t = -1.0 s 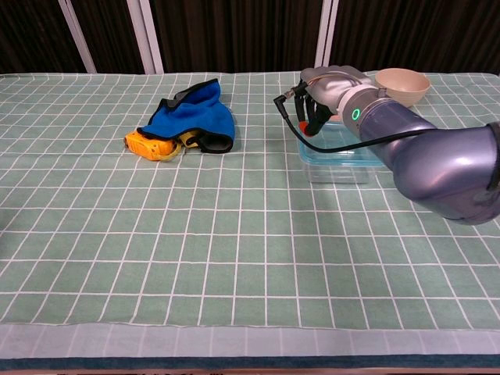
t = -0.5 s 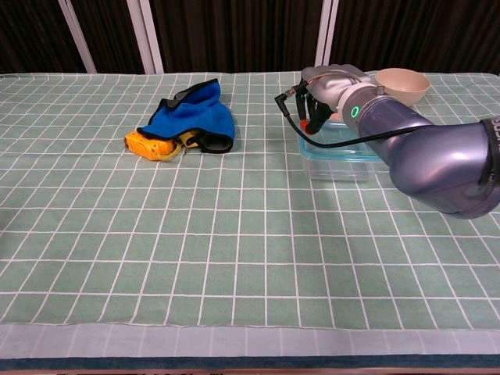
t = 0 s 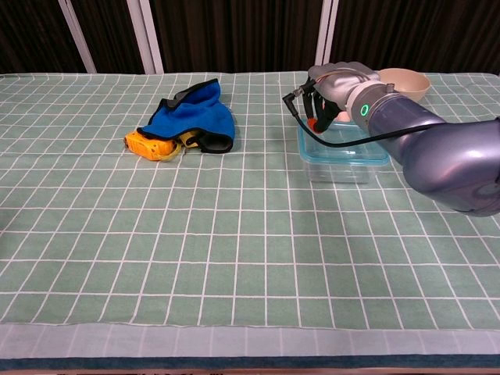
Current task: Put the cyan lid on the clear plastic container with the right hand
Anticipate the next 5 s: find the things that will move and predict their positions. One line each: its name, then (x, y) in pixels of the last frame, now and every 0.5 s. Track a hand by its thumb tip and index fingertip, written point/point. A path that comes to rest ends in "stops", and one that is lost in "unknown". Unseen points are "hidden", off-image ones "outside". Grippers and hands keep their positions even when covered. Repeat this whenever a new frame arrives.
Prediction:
right robot hand: (315, 128)/(310, 118) (317, 134)/(312, 123) (316, 136)/(311, 125) (316, 135)/(311, 125) (316, 136)/(311, 126) (316, 138)/(311, 128) (316, 139)/(312, 129) (318, 140)/(313, 130) (331, 120)/(328, 106) (349, 91)/(350, 72) outside

